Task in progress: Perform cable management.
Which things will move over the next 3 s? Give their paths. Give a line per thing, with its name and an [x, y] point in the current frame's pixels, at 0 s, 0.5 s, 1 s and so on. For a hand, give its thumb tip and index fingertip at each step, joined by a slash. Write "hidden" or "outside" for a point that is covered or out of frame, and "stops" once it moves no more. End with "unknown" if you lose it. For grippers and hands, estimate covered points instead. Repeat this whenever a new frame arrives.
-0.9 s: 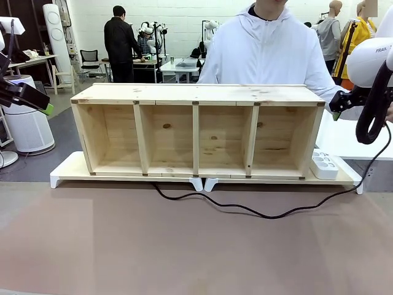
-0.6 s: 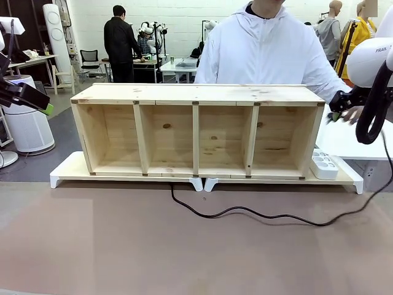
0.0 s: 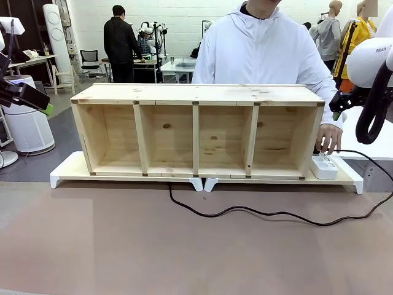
hand on the right: [318, 150]/[323, 152] [318, 151]/[322, 154] [317, 152]/[321, 155] [315, 147]/[319, 150] [314, 138]/[318, 142] [313, 132]/[317, 138] outside

